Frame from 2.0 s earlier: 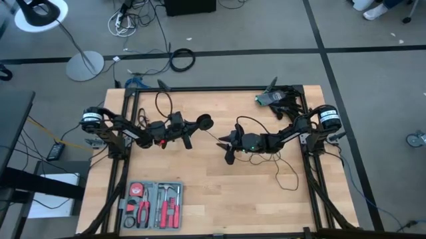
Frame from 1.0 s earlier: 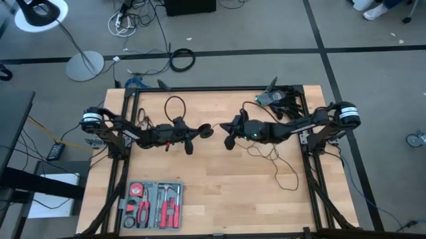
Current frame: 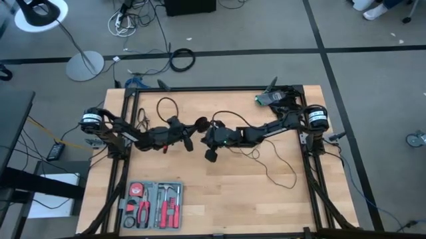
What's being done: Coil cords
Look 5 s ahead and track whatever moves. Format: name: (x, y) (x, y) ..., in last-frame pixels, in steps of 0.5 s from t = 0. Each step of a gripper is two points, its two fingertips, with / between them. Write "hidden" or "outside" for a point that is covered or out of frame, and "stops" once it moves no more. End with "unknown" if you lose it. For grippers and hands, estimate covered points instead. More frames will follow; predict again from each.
black spool: (202, 125) (199, 126) (198, 126) (198, 126) (198, 128) (199, 131) (198, 127) (197, 124) (193, 124) (192, 128) (193, 132)
thin black cord: (258, 155) (257, 157) (257, 157) (257, 157) (257, 157) (255, 155) (250, 156) (245, 156) (243, 157) stops
robot's left gripper: (199, 126)/(199, 126) (194, 128)/(194, 128) (194, 128)/(194, 128) (194, 128)/(194, 128) (196, 129)/(196, 129) (195, 133)/(195, 133) (198, 129)/(198, 129) (196, 126)/(196, 126) (188, 126)/(188, 126) (190, 130)/(190, 130) (191, 134)/(191, 134)
robot's right gripper: (201, 142)/(202, 140) (212, 142)/(212, 141) (209, 143)/(210, 140) (211, 142)/(212, 142) (212, 143)/(212, 143) (210, 128)/(210, 128) (198, 129)/(198, 129) (199, 140)/(199, 138) (206, 144)/(206, 142) (208, 139)/(209, 137) (203, 133)/(203, 131)

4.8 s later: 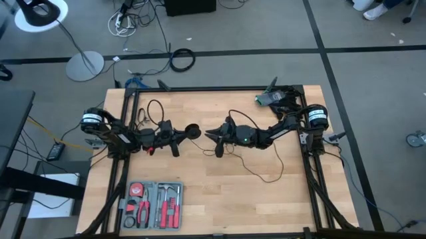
black spool: (193, 131) (193, 133) (194, 133) (194, 134) (194, 135) (191, 139) (195, 141) (196, 140) (199, 139) stops
robot's left gripper: (191, 133)/(191, 133) (192, 134)/(192, 134) (192, 135)/(192, 135) (193, 135)/(193, 135) (194, 136)/(194, 136) (189, 140)/(189, 140) (193, 141)/(193, 141) (195, 140)/(195, 140) stops
robot's right gripper: (205, 134)/(206, 131) (202, 132)/(203, 130) (202, 130)/(202, 127) (202, 134)/(202, 131) (203, 132)/(203, 130) (205, 131)/(205, 131) (204, 141)/(204, 137) (205, 142)/(205, 137) (205, 141)/(205, 139) (205, 142)/(205, 142) (205, 144)/(205, 144)

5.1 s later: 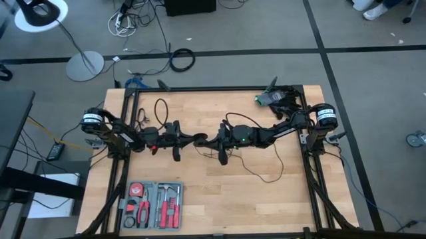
black spool: (200, 139) (201, 140) (201, 137) (195, 125) (191, 119) (191, 118) (192, 119) (193, 120) (193, 120) stops
robot's left gripper: (197, 139)/(197, 139) (197, 139)/(197, 140) (196, 135)/(196, 135) (191, 125)/(191, 125) (186, 119)/(186, 119) (187, 120)/(187, 120) stops
robot's right gripper: (205, 144)/(205, 144) (205, 145)/(205, 145) (206, 143)/(206, 141) (213, 138)/(214, 136) (212, 138)/(213, 136) (212, 140)/(213, 138) (211, 141)/(212, 139) (211, 148)/(211, 146) (210, 146)/(210, 144) (208, 134)/(208, 131) (208, 132)/(209, 130)

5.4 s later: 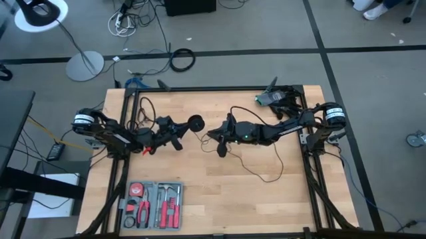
black spool: (196, 123) (199, 127) (205, 131) stops
robot's left gripper: (192, 123)/(192, 123) (194, 127)/(194, 127) (200, 129)/(200, 129) stops
robot's right gripper: (208, 135)/(208, 133) (207, 142)/(207, 139) (204, 148)/(204, 144) (206, 150)/(207, 146) (205, 152)/(205, 148) (206, 148)/(206, 147) (206, 148)/(206, 146) (205, 147)/(206, 144) (204, 146)/(204, 143) (204, 148)/(204, 145) (205, 148)/(205, 147)

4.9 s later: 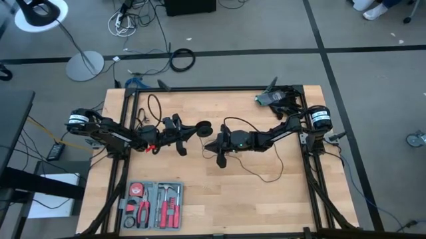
black spool: (204, 129) (205, 130) (205, 131) (204, 132) (204, 131) (202, 126) (195, 125) (192, 124) (192, 124) (192, 124) (190, 121)
robot's left gripper: (199, 127)/(199, 127) (199, 128)/(199, 128) (200, 130)/(200, 130) (199, 130)/(199, 130) (200, 131)/(200, 131) (197, 126)/(197, 126) (188, 125)/(188, 125) (188, 125)/(188, 125) (188, 125)/(188, 125) (188, 125)/(188, 125) (186, 121)/(186, 121)
robot's right gripper: (205, 148)/(205, 146) (209, 142)/(209, 142) (220, 133)/(220, 133) (212, 133)/(212, 133) (199, 134)/(199, 134) (202, 143)/(203, 141) (213, 143)/(213, 142) (208, 145)/(208, 144) (199, 145)/(200, 141) (198, 146)/(199, 140) (199, 151)/(200, 146)

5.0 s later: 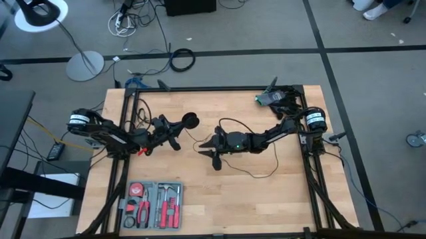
black spool: (190, 121) (193, 119) (194, 117) (190, 113) (187, 109) (186, 111) (186, 113) (186, 115) (188, 118) (190, 122) (197, 124)
thin black cord: (234, 154) (235, 153) (236, 152) (240, 151) (245, 147) (248, 145) (249, 145) (248, 147) (247, 148) (245, 153) (246, 155)
robot's left gripper: (186, 121)/(186, 121) (189, 120)/(189, 120) (190, 119)/(190, 119) (185, 113)/(185, 113) (183, 111)/(183, 111) (182, 114)/(182, 114) (181, 115)/(181, 115) (182, 116)/(182, 116) (184, 118)/(184, 118) (186, 123)/(186, 123) (192, 124)/(192, 124)
robot's right gripper: (199, 151)/(200, 146) (201, 150)/(201, 146) (203, 147)/(203, 146) (230, 146)/(230, 146) (254, 140)/(254, 140) (261, 135)/(262, 135) (268, 134)/(268, 134) (265, 136)/(266, 135) (262, 134)/(265, 131) (251, 127)/(253, 123) (222, 137)/(224, 133)

